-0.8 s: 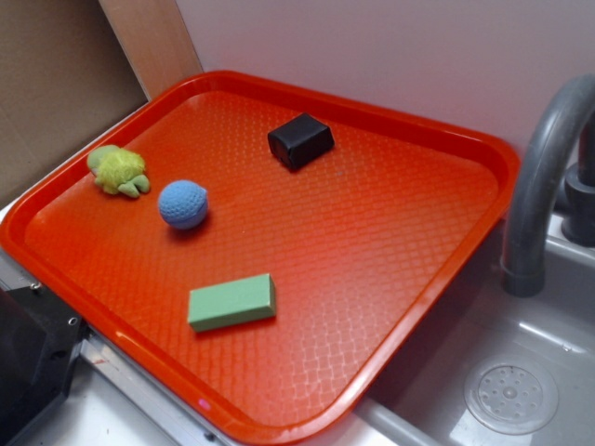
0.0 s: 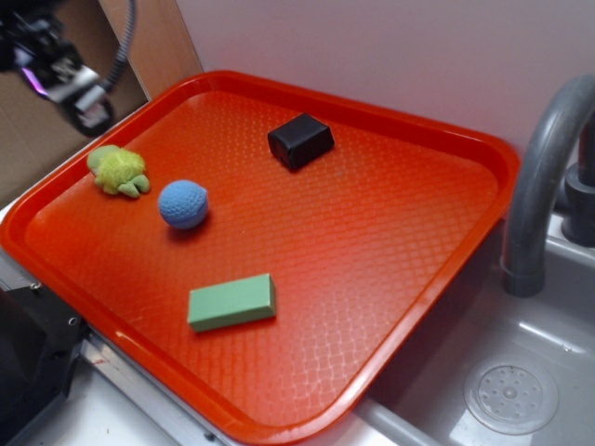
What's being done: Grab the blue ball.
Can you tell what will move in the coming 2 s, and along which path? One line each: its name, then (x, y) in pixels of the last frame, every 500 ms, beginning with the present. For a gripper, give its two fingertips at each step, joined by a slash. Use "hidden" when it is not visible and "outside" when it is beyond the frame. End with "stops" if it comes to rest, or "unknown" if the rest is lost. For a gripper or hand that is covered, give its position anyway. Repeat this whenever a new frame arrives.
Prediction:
robot's right gripper: (70, 94)/(105, 118) (152, 176)/(180, 202) (180, 196)/(199, 215) (185, 204)/(194, 219) (187, 207)/(195, 220)

